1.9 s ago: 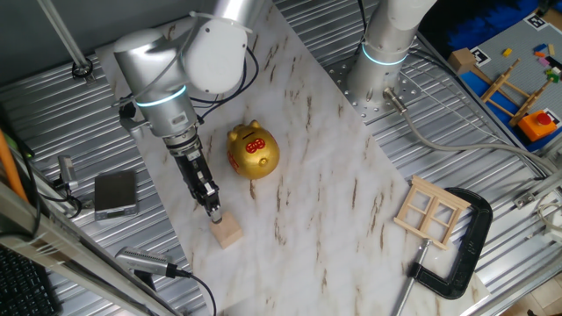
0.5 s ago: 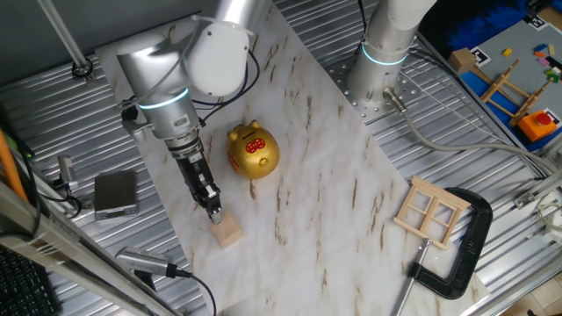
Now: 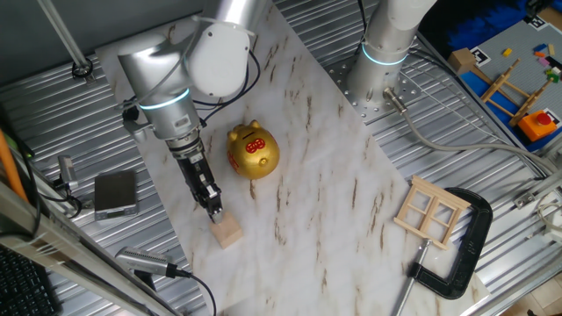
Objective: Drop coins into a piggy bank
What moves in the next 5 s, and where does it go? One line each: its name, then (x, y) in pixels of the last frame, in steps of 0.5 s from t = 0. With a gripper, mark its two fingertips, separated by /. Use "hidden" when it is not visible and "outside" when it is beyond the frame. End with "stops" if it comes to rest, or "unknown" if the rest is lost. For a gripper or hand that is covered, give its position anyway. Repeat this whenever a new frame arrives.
small silver coin: (218, 219) (218, 219) (218, 219) (218, 218) (218, 218) (218, 216) (216, 207) (213, 196) (212, 194) (212, 194) (215, 184)
gripper: (219, 222)/(216, 219) (220, 222)/(216, 219) (219, 220)/(217, 219) (219, 219)/(218, 218) (219, 219)/(219, 218) (219, 218)/(219, 218) (215, 211)/(215, 211) (214, 195)/(213, 195) stops

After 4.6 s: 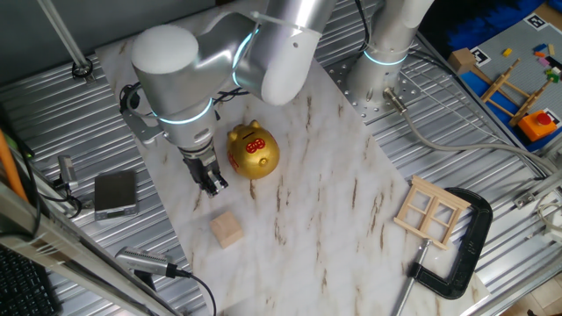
small silver coin: (212, 194) (216, 181) (220, 167) (227, 151) (227, 151) (241, 140) (244, 136) stops
gripper: (213, 194)/(213, 194) (213, 190)/(213, 190) (221, 162)/(221, 162) (225, 152)/(225, 152) (226, 152)/(225, 152) (240, 140)/(239, 140) (243, 135)/(243, 135) stops

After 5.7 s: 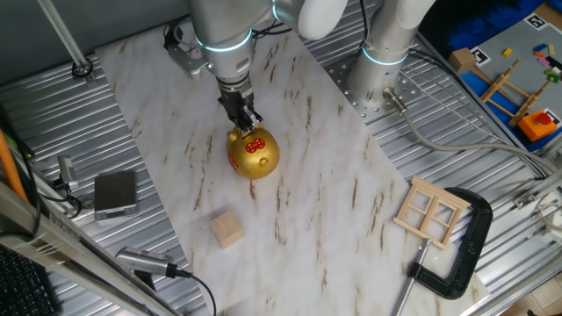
gripper: (245, 133)/(244, 133) (245, 135)/(245, 135) (246, 137)/(244, 134) (246, 139)/(240, 133) (235, 138)/(234, 138) (234, 136)/(234, 136) (233, 137)/(233, 137) (228, 130)/(228, 130) (199, 118)/(199, 118) (199, 116)/(199, 116) (186, 110)/(186, 110)

